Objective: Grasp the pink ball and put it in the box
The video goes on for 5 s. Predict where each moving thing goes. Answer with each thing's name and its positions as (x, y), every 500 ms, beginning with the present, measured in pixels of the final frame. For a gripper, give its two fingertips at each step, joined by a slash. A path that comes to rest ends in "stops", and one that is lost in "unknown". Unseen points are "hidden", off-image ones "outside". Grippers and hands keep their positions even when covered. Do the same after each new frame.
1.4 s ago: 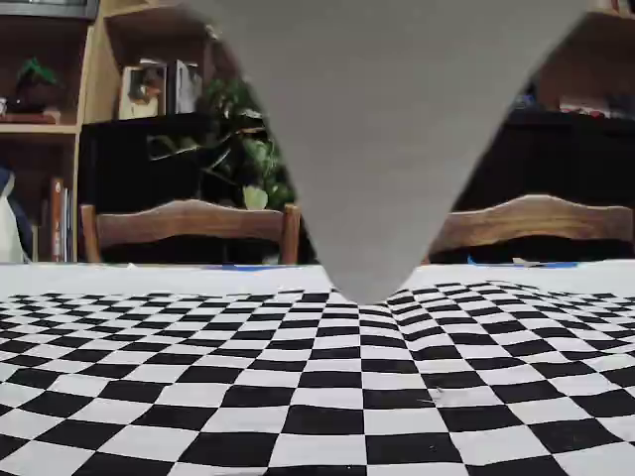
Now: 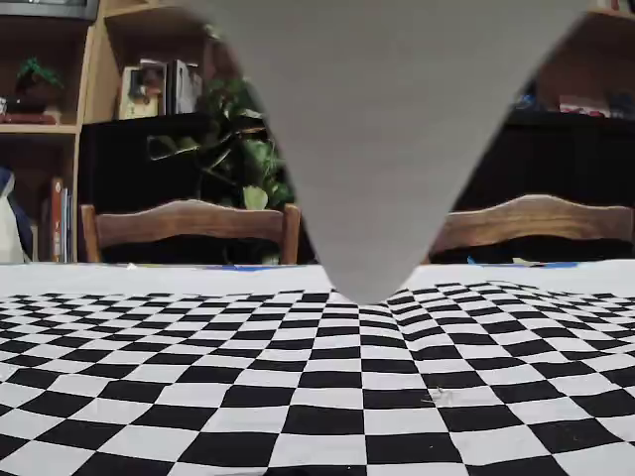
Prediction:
gripper: (363, 283)/(366, 302) (363, 283)/(366, 302) (363, 283)/(366, 302) (362, 264)/(365, 282) (360, 216)/(363, 232) (358, 169)/(361, 181) (357, 113)/(358, 121) (355, 42)/(356, 48) (354, 0)/(355, 4) outside outside

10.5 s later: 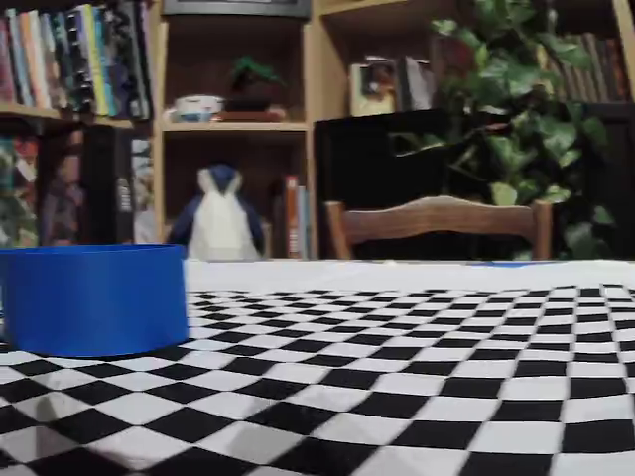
pink ball: hidden hidden (24, 392) (82, 391) (135, 392) (183, 392) (209, 392) (231, 393) (257, 393) (283, 393) (304, 393)

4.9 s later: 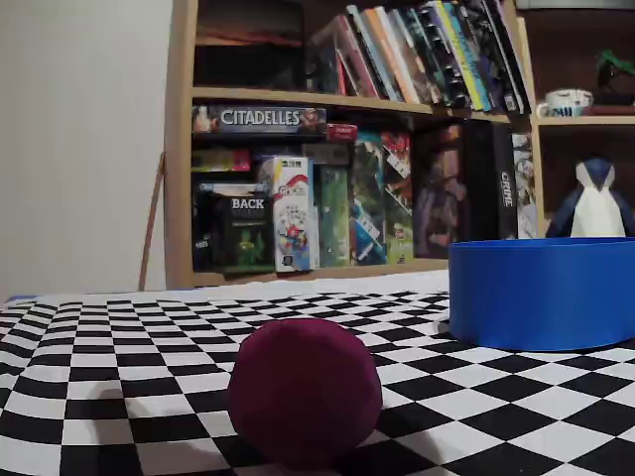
pink ball: (305, 393) (303, 393) (302, 393) (308, 392) (315, 392) (322, 392) (318, 392) (313, 392) stops
gripper: outside outside (115, 65)/(397, 82) (113, 102)/(399, 123) (110, 148)/(401, 175) (107, 194)/(403, 226) (100, 225)/(406, 260) (92, 255)/(408, 295) (87, 285)/(410, 327) (87, 312)/(411, 356) (87, 337)/(412, 384)

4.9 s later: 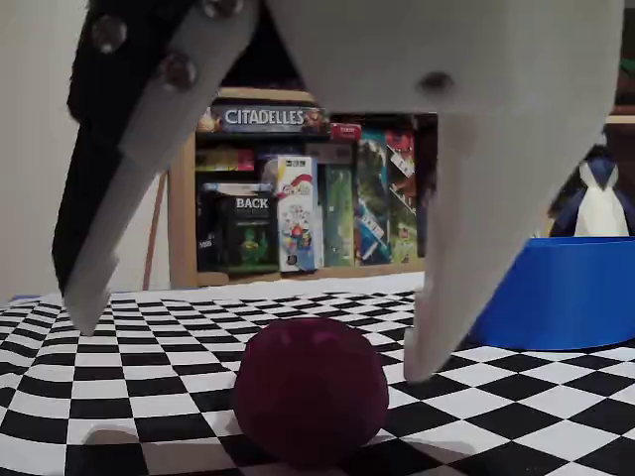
pink ball: (311, 392) (301, 392) (300, 392) (300, 392) (300, 392) (309, 388) (320, 383) (330, 377) (330, 365) (330, 307) (329, 238)
gripper: (87, 333)/(412, 380) (87, 355)/(412, 402) (117, 366)/(411, 404) (154, 374)/(410, 401) (191, 382)/(409, 398) (215, 390)/(408, 405) (235, 397)/(407, 413) (252, 400)/(407, 418) (254, 386)/(405, 403) (257, 328)/(401, 344) (260, 258)/(396, 274)

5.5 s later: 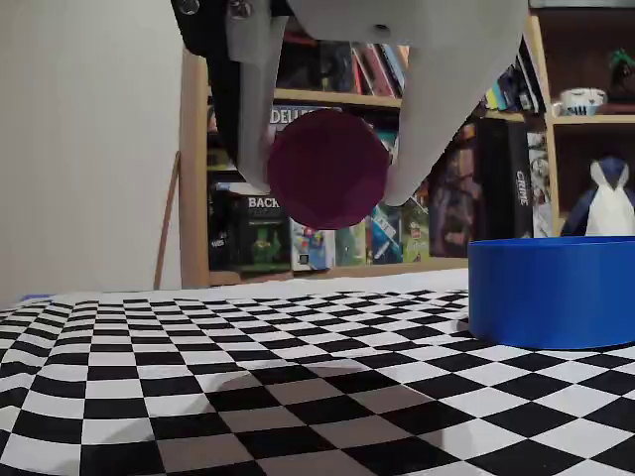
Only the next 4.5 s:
pink ball: (328, 169) (328, 127) (327, 97) (326, 74) (326, 51) (325, 34) (325, 20) (325, 7) (325, 28) (325, 58)
gripper: (263, 189)/(391, 203) (265, 149)/(389, 159) (266, 120)/(387, 126) (267, 97)/(386, 101) (268, 75)/(385, 75) (268, 58)/(383, 56) (268, 43)/(381, 41) (268, 29)/(379, 27) (268, 50)/(380, 48) (268, 81)/(381, 78)

